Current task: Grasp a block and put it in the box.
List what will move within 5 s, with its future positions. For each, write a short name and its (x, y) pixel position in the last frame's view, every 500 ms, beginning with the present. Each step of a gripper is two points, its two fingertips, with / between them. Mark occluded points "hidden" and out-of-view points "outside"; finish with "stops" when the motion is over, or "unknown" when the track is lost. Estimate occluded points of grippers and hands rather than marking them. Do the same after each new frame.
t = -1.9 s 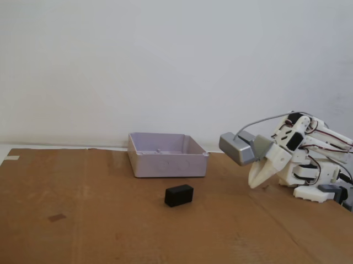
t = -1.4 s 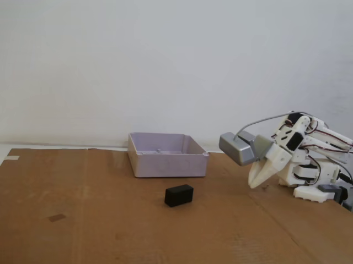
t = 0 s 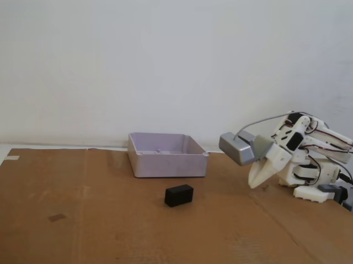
gripper: (249, 185)/(249, 185) (249, 185)/(249, 185) (249, 185)/(249, 185) (249, 185)/(249, 185) (247, 185)/(247, 185) (248, 176)/(248, 176) (243, 163)/(243, 163) (236, 156)/(236, 156) (228, 151)/(228, 151) (220, 150)/(220, 150) (213, 146)/(213, 146)

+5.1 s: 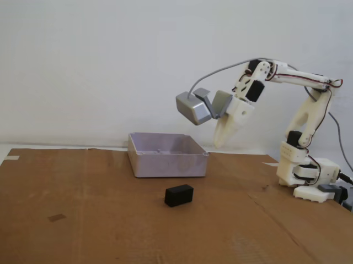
gripper: (212, 146)/(212, 146) (197, 150)/(197, 150) (198, 160)/(198, 160) (200, 168)/(200, 168) (193, 172)/(193, 172) (192, 178)/(192, 178) (181, 172)/(181, 172) (181, 172)/(181, 172) (184, 170)/(184, 170) (179, 176)/(179, 176) (174, 178)/(174, 178)

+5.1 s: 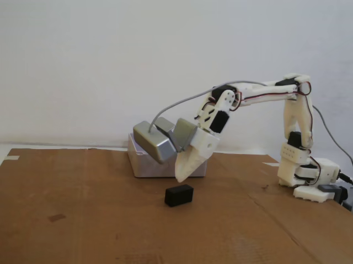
gripper: (174, 178)/(174, 178) (174, 178)/(174, 178) (176, 182)/(163, 176) (180, 182)/(155, 173) (185, 191)/(159, 184) (184, 198)/(158, 193) (184, 203)/(157, 199) (179, 201)/(151, 197) (178, 202)/(150, 196) (177, 203)/(152, 198) (177, 204)/(163, 201)

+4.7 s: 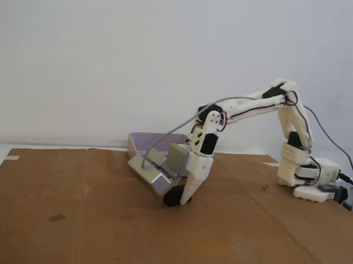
black block: (178, 195) (178, 195) (177, 195) (176, 194) (176, 194) (176, 194) (176, 194) (177, 194) (173, 175) (175, 158) (174, 142)
gripper: (177, 204)/(161, 201) (177, 204)/(163, 201) (177, 204)/(163, 201) (176, 202)/(169, 200) (176, 202)/(169, 201) (176, 202)/(169, 201) (176, 202)/(169, 200) (175, 200)/(168, 198) (171, 182)/(164, 179) (170, 162)/(164, 158) (174, 144)/(168, 139)

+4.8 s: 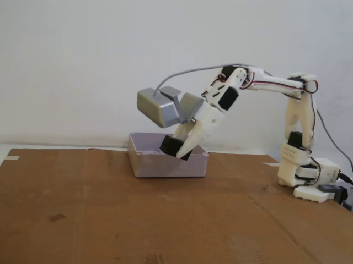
black block: (176, 148) (171, 133) (166, 118) (166, 113) (168, 118) (164, 135) (167, 146) (168, 153) (168, 153) (167, 154) (166, 156)
gripper: (173, 155)/(167, 150) (169, 133)/(164, 127) (161, 122)/(156, 117) (162, 115)/(158, 110) (164, 121)/(160, 116) (160, 140)/(155, 135) (164, 151)/(159, 148) (165, 158)/(160, 155) (164, 159)/(159, 156) (164, 159)/(158, 155) (162, 157)/(144, 144)

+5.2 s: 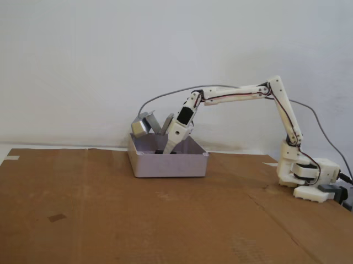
gripper: (162, 157)/(144, 144) (162, 156)/(138, 138) (161, 154)/(137, 135) (157, 142)/(133, 121) (148, 134)/(127, 111) (141, 124)/(129, 107) (141, 126)/(128, 110) (141, 126)/(137, 121) (142, 126)/(141, 125) (151, 107)/(151, 107) (182, 108)/(182, 108)

